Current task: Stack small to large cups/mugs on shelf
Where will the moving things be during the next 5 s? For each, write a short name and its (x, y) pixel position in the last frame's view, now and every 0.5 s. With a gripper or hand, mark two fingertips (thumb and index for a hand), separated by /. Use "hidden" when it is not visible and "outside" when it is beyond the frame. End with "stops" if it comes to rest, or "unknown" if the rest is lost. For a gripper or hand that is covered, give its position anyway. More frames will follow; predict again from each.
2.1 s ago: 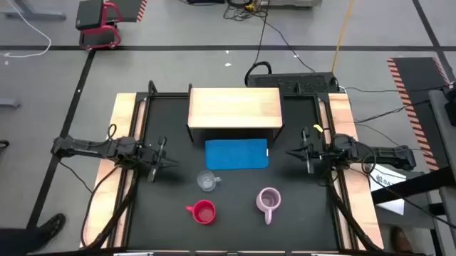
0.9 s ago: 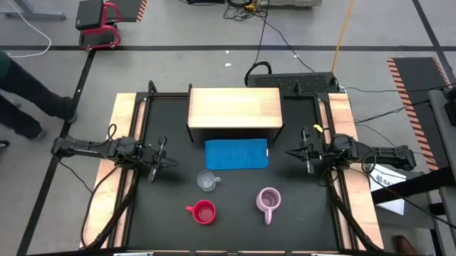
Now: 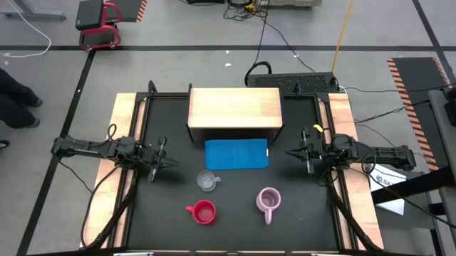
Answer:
left gripper: (179, 165)/(179, 162) (179, 165)/(179, 162) (179, 165)/(179, 162) (179, 165)/(179, 162) (179, 165)/(179, 162) (178, 164)/(178, 161) (178, 164)/(178, 161) (177, 160)/(177, 158) (176, 156)/(176, 154) (176, 152)/(176, 150) (186, 151)/(186, 149)

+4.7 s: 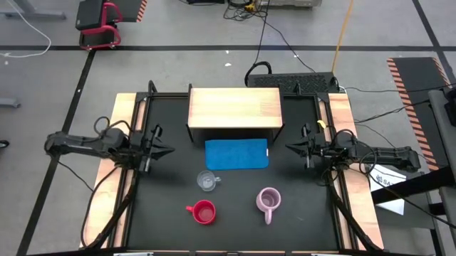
left gripper: (175, 150)/(175, 149) (194, 152)/(194, 150) (202, 153)/(202, 151) (206, 155)/(206, 152) (203, 161)/(205, 157) (201, 166)/(203, 161) (198, 170)/(201, 164) (199, 174)/(203, 168) (201, 177)/(206, 171) (201, 179)/(207, 172) (201, 180)/(208, 174)

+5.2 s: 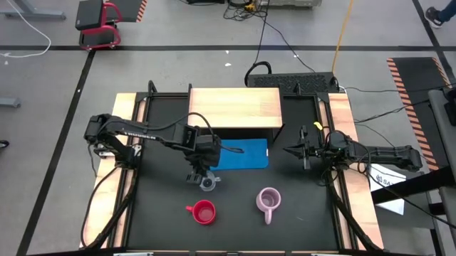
left gripper: (200, 181)/(208, 175) (201, 183)/(207, 177) (201, 183)/(207, 177) (200, 183)/(207, 177) (201, 184)/(207, 178) (201, 185)/(207, 178) (201, 185)/(207, 178) (201, 185)/(206, 180) (201, 186)/(205, 182) (201, 186)/(204, 183) (200, 181)/(203, 178)

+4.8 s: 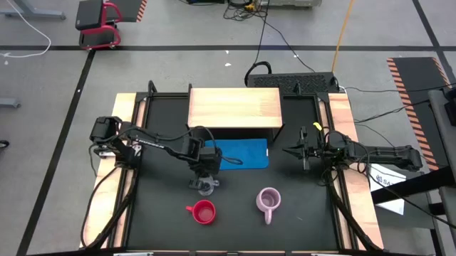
small clear plastic cup: (206, 185) (204, 172) (206, 161) (205, 148) (204, 135) (202, 123) (193, 115) (186, 110) (185, 108) (187, 110) (192, 102)
left gripper: (201, 186)/(204, 183) (199, 174)/(202, 171) (199, 164)/(202, 161) (198, 151)/(201, 148) (197, 138)/(200, 135) (194, 126)/(197, 123) (185, 118)/(188, 115) (179, 111)/(182, 108) (180, 108)/(182, 105) (182, 109)/(184, 106) (189, 96)/(191, 94)

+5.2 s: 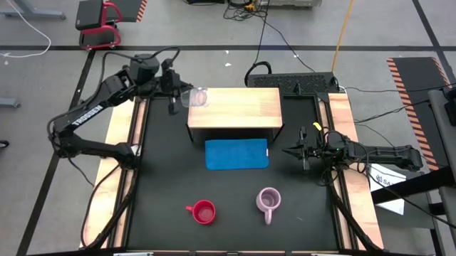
small clear plastic cup: (195, 97) (202, 85) (203, 95) (203, 98) (206, 99) (205, 104) (204, 110) stops
left gripper: (192, 90)/(194, 87) (199, 75)/(200, 73) (203, 87)/(205, 85) (205, 90)/(207, 88) (209, 92)/(211, 89) (207, 96)/(209, 94) (204, 102)/(207, 100) (203, 103)/(205, 101) stops
human hand: outside outside outside (154, 255)/(160, 253) (155, 254)/(164, 247) (157, 254)/(166, 250) (160, 255)/(167, 254) (160, 255)/(166, 254) (161, 255)/(167, 254) (165, 255)/(174, 252) (166, 255)/(176, 252)

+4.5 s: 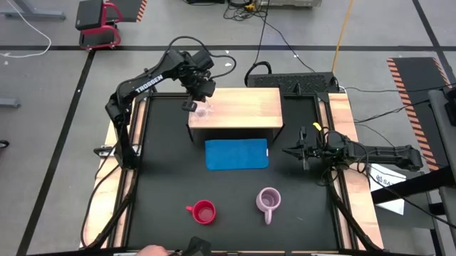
left gripper: (202, 104)/(206, 102) (201, 104)/(205, 102) (199, 105)/(204, 103) (197, 103)/(203, 100) (197, 102)/(203, 98) (197, 113)/(200, 109) stops

